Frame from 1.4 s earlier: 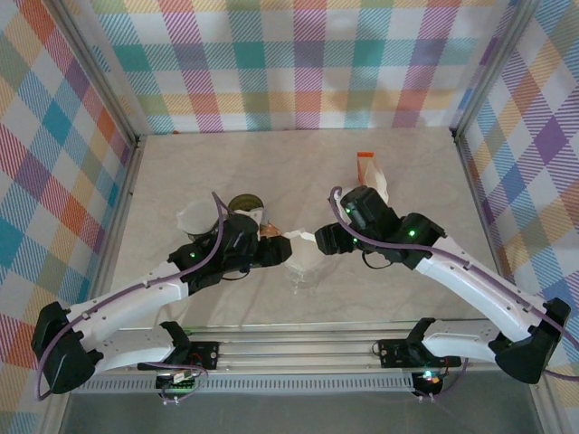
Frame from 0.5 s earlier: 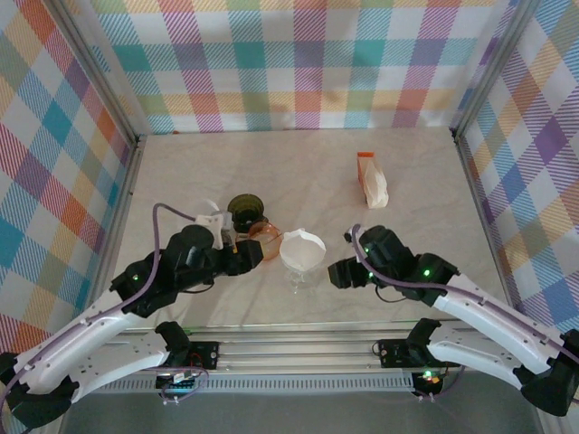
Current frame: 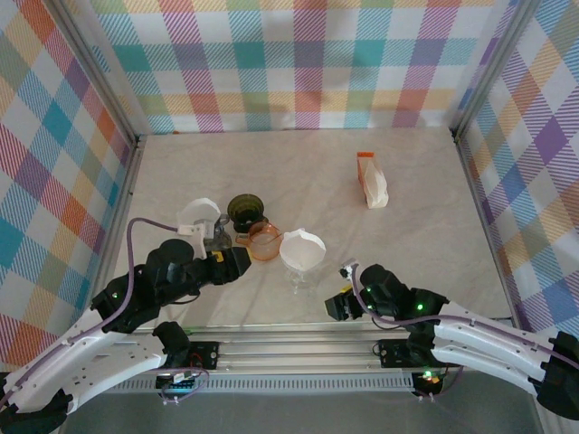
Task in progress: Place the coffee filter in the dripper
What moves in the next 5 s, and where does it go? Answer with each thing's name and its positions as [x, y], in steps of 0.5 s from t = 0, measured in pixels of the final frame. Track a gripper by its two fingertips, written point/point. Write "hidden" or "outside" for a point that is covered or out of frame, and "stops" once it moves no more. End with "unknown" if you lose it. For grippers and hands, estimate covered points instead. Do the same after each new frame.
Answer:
clear glass carafe with white-lined dripper: [303, 259] [303, 259] [303, 259] [303, 259] [303, 258] [304, 255] [308, 246] [311, 228] [313, 203] [321, 185] [330, 177]
robot's right gripper: [325, 302]/[340, 293] [314, 305]/[327, 292] [308, 305]/[322, 292] [307, 301]/[315, 293] [309, 296]/[315, 290] [311, 291]/[315, 288] [313, 282]/[317, 280] [314, 262]/[318, 260] [310, 238]/[314, 236] [314, 219]/[318, 218] [318, 218]/[327, 217]

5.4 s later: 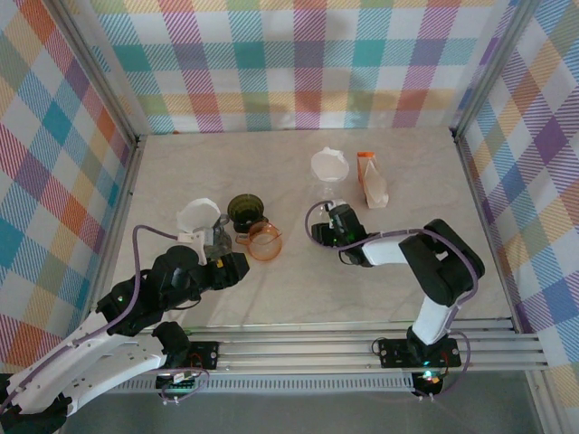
orange glass carafe: [263, 241] [263, 241] [263, 241] [263, 241] [263, 241] [262, 246] [260, 252] [259, 252] [259, 252] [262, 253] [300, 272]
robot's left gripper: [228, 263]/[248, 259] [227, 262]/[249, 258] [221, 264]/[247, 258] [219, 267]/[246, 261] [217, 269]/[244, 263] stops
robot's right gripper: [316, 228]/[332, 226] [320, 238]/[337, 236] [277, 249]/[292, 242] [263, 230]/[280, 223] [252, 227]/[270, 217] [254, 241]/[270, 232] [249, 255]/[269, 236] [246, 254]/[266, 232] [248, 258]/[266, 237] [252, 256]/[268, 238] [288, 275]/[306, 259]

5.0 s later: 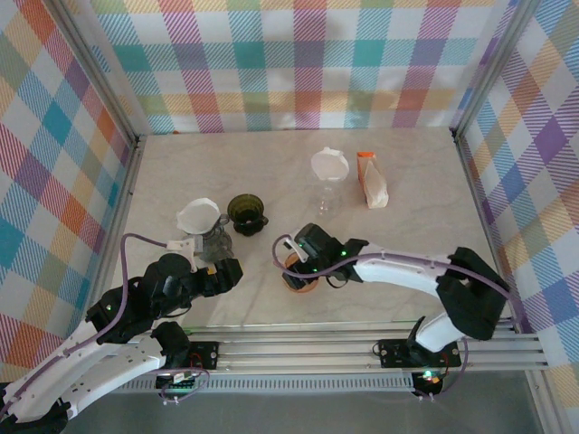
dark green dripper: [246, 213] [246, 213] [246, 213] [246, 213] [246, 213] [246, 213] [246, 210] [249, 209] [281, 225] [304, 242] [308, 254]
robot's right gripper: [288, 275]/[307, 259] [294, 279]/[319, 260] [273, 236]/[299, 221] [264, 220]/[282, 213] [258, 214]/[273, 209] [262, 224]/[274, 216] [258, 220]/[263, 217] [262, 224]/[263, 223] [299, 240]/[300, 239] [327, 268]/[328, 267] [325, 273]/[327, 271]

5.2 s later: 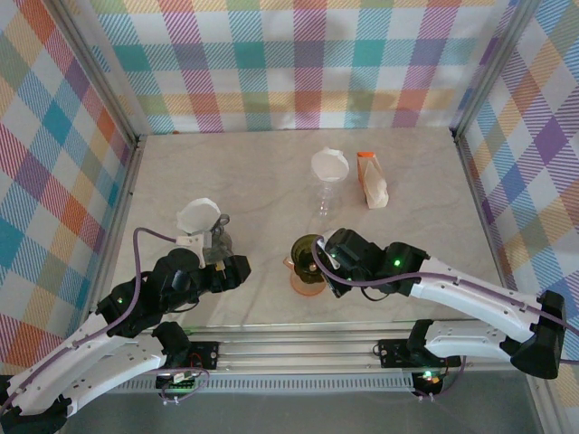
white paper coffee filter: [375, 184] [375, 184] [375, 184] [375, 184] [375, 184] [375, 184] [375, 184] [375, 183] [375, 183] [368, 200] [356, 228]
robot's left gripper: [220, 266]/[248, 261] [220, 267]/[248, 262] [221, 267]/[249, 263] [237, 268]/[265, 264] stops
robot's right gripper: [327, 274]/[329, 272] [322, 281]/[334, 272] [327, 274]/[349, 261] [365, 222]/[381, 221] [371, 188]/[380, 189] [366, 171]/[375, 175] [366, 168]/[373, 173] [367, 172]/[370, 174] [372, 171]/[372, 171] [388, 183]/[389, 183] [364, 218]/[364, 218]

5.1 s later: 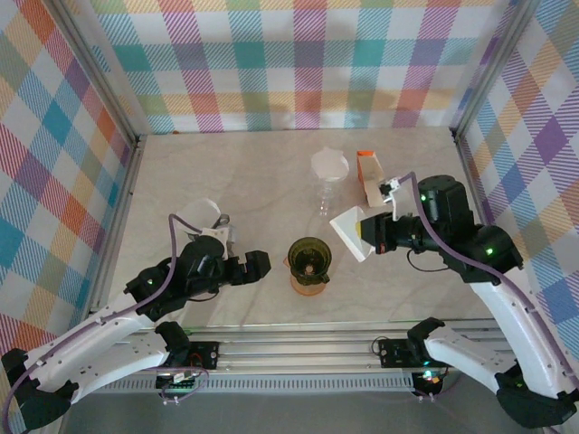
white paper coffee filter: [354, 233] [341, 238] [328, 242] [316, 247] [310, 254] [307, 250] [308, 250] stops
robot's left gripper: [240, 264]/[268, 260] [236, 263]/[263, 259] [234, 264]/[262, 260] [234, 263]/[262, 260] [234, 263]/[262, 260] [235, 263]/[264, 259] [255, 244]/[282, 242] [270, 247]/[293, 247] [276, 253]/[294, 253] stops
robot's right gripper: [357, 225]/[358, 225] [327, 244]/[327, 244] [309, 242]/[310, 242] [298, 252]/[298, 252] [294, 262]/[303, 256] [303, 256]/[322, 243] [316, 250]/[338, 240] [317, 251]/[337, 242] [318, 258]/[339, 249] [324, 256]/[346, 247] [313, 237]/[338, 228]

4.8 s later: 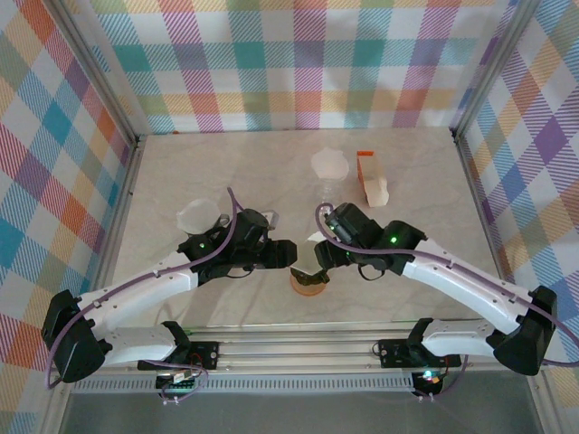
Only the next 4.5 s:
robot's right gripper: [322, 252]/[346, 243] [312, 244]/[336, 235] [321, 247]/[345, 238] [309, 250]/[333, 240] [310, 260]/[332, 250] [309, 262]/[330, 252] [308, 261]/[330, 252] [308, 261]/[330, 252] [310, 253]/[333, 244] [320, 254]/[344, 246]

